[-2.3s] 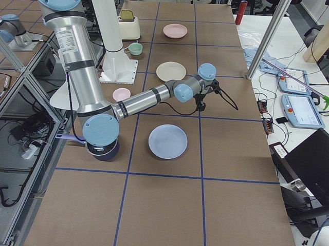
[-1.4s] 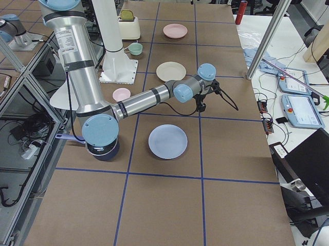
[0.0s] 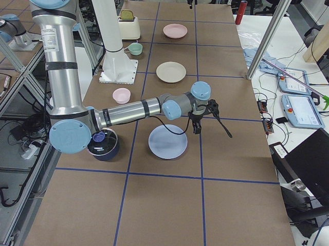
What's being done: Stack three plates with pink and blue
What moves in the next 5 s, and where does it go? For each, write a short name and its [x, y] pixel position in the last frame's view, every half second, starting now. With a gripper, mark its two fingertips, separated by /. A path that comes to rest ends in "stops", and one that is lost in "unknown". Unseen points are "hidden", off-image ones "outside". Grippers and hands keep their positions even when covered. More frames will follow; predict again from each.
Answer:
pink plate: [175, 31] [175, 31] [176, 32] [176, 34] [179, 36] [182, 40] [175, 59] [173, 65] [172, 69] stops
robot's left gripper: [195, 5]/[190, 9] [189, 18]/[185, 21] [185, 24]/[181, 28] [181, 28]/[180, 29] [182, 28]/[181, 28] [183, 34]/[183, 34] [176, 52]/[176, 52] [172, 60]/[171, 61] [173, 56]/[172, 58] [179, 46]/[179, 48] [180, 45]/[179, 47]
robot's right gripper: [191, 118]/[195, 132] [192, 122]/[196, 136] [192, 125]/[196, 139] [193, 124]/[196, 138] [193, 123]/[197, 137] [193, 124]/[197, 138] [192, 124]/[196, 138] [192, 124]/[196, 138] [192, 124]/[196, 138] [181, 138]/[184, 152] [176, 151]/[178, 166]

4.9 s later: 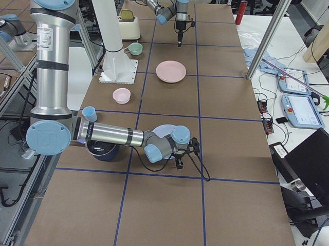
blue plate: [168, 141] [172, 129] [176, 116] [175, 102] [174, 87] [172, 72] stops
robot's left gripper: [180, 45]/[179, 47] [180, 44]/[179, 45] [179, 40]/[178, 41] [180, 31]/[179, 32] [182, 29]/[180, 30] [182, 29]/[180, 30] [182, 29]/[180, 30] [182, 28]/[180, 29] [187, 20]/[184, 22] [195, 9]/[191, 13] outside/[195, 4]
robot's right gripper: [176, 151]/[178, 165] [176, 152]/[177, 156] [178, 135]/[178, 136] [180, 104]/[180, 104] [176, 82]/[176, 82] [170, 79]/[170, 79] [174, 76]/[172, 81] [181, 74]/[178, 85] [189, 97]/[187, 110] [191, 127]/[192, 142] [191, 138]/[193, 154]

